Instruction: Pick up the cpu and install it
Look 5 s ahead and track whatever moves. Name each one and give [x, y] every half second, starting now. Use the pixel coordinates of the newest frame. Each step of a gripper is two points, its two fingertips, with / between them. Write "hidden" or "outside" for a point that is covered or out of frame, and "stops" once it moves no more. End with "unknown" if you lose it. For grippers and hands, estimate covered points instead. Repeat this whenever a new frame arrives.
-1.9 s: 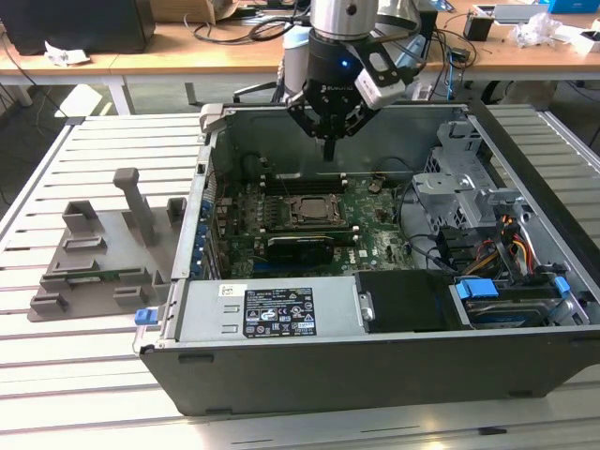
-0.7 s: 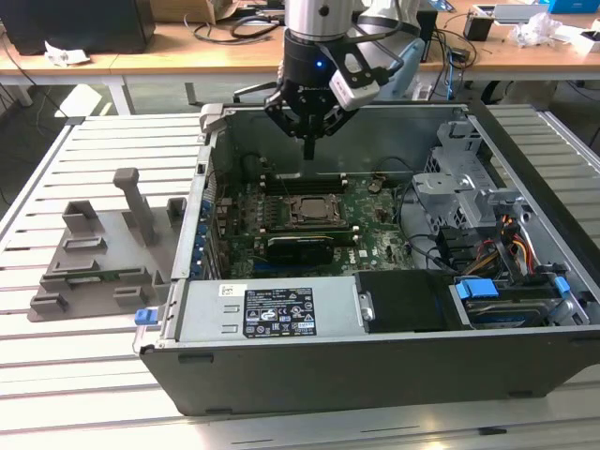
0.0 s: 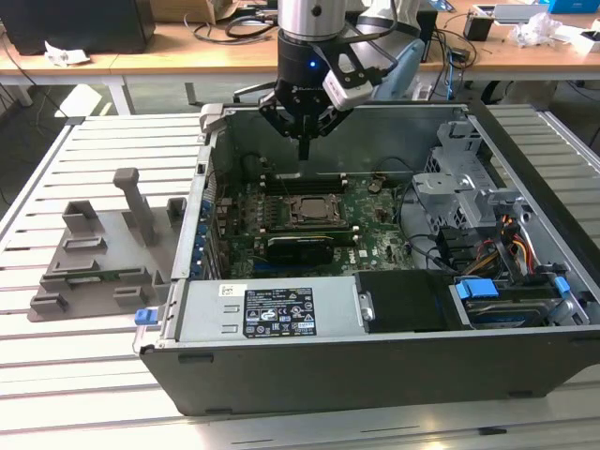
black robot gripper: [304, 160]/[304, 157] [301, 160]/[301, 157] [300, 160]/[300, 157] [298, 160]/[298, 157] [297, 160]/[297, 157] [294, 160]/[294, 157] [290, 160]/[290, 157] [286, 160]/[286, 157] [283, 159]/[283, 157] [277, 163]/[277, 160] [271, 166]/[271, 164]

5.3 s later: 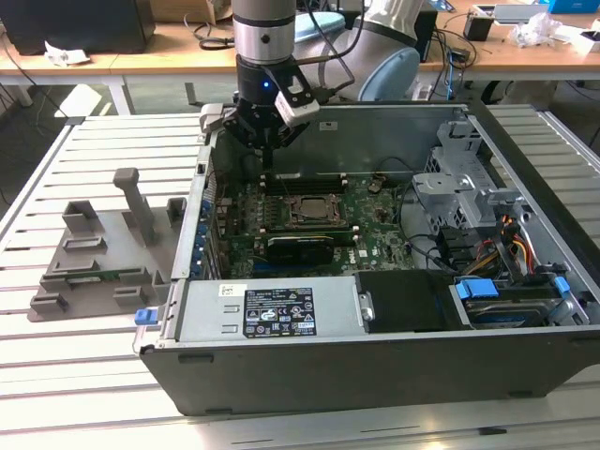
thin metal CPU socket lever: [284, 187] [284, 187] [287, 185] [293, 184] [307, 187] stops
black robot gripper: [267, 169]/[267, 166] [271, 171]/[271, 168] [279, 172]/[279, 169] [288, 172]/[288, 169] [296, 172]/[296, 169] [304, 172]/[304, 169] [308, 172]/[308, 169] [310, 173]/[310, 171] [310, 176]/[310, 173] [309, 179]/[309, 176] [307, 181]/[307, 178]

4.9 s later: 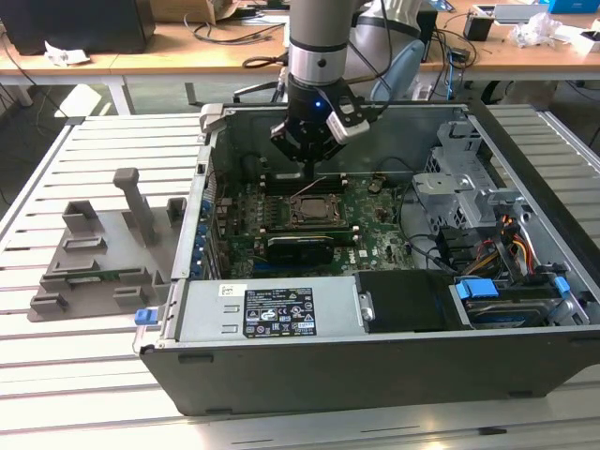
black robot gripper: [308, 181]/[308, 178] [303, 182]/[303, 179] [301, 184]/[301, 181] [300, 188]/[300, 185] [301, 190]/[301, 187] [303, 192]/[303, 189] [307, 192]/[307, 189] [312, 193]/[312, 190] [316, 194]/[316, 191] stops

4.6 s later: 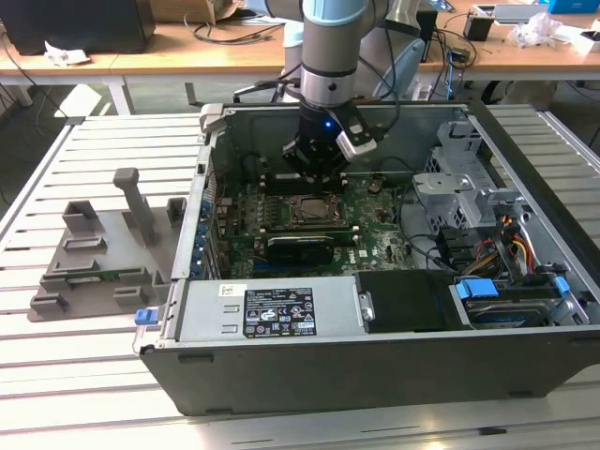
black robot gripper: [318, 195]/[318, 192] [319, 196]/[319, 193] [320, 198]/[320, 195] [321, 198]/[321, 195] [322, 199]/[322, 196] [322, 199]/[322, 196] [323, 191]/[323, 188] [324, 188]/[324, 185] [324, 189]/[324, 186] [325, 186]/[325, 183] [326, 181]/[326, 178]

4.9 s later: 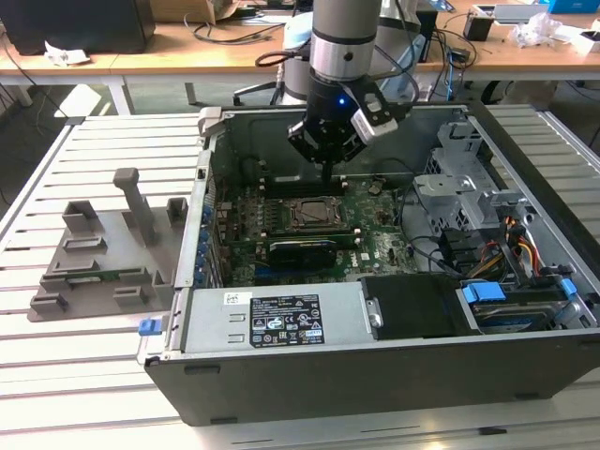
black robot gripper: [326, 183]/[326, 180] [327, 174]/[327, 171] [327, 169]/[327, 166] [328, 171]/[328, 168] [328, 177]/[328, 174] [330, 193]/[330, 190] [329, 198]/[329, 195] [326, 198]/[326, 196] [323, 205]/[323, 202] [319, 216]/[319, 213] [311, 222]/[311, 219]

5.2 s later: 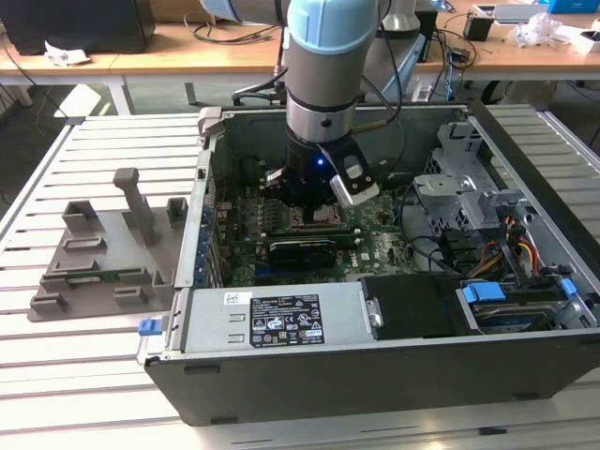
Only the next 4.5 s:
black robot gripper: [307, 224]/[307, 221] [302, 230]/[302, 227] [297, 234]/[297, 231] [293, 234]/[293, 232] [290, 235]/[290, 232] [288, 233]/[288, 230] [289, 227]/[289, 225] [289, 222]/[289, 219] [290, 216]/[290, 214] [291, 212]/[291, 209]

